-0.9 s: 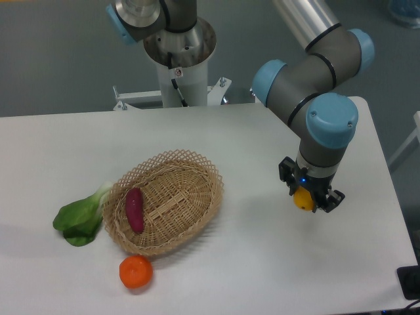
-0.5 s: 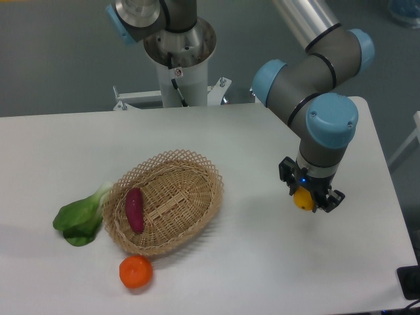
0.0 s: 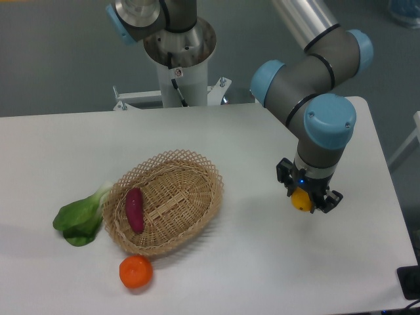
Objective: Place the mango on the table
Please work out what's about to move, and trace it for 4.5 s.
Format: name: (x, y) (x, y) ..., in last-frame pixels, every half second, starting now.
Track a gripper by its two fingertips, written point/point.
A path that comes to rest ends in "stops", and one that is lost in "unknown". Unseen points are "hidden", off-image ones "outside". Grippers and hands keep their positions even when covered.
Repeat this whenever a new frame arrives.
yellow mango: (304, 196) (285, 218) (267, 238) (255, 246) stops
gripper: (313, 208)/(292, 194) (299, 224)/(279, 209) (274, 256)/(254, 241) (258, 265)/(238, 247) (264, 267)/(234, 244) (279, 257)/(247, 235) (298, 230)/(264, 206) (317, 207)/(288, 180) (320, 206)/(290, 179) (324, 209)/(293, 183)

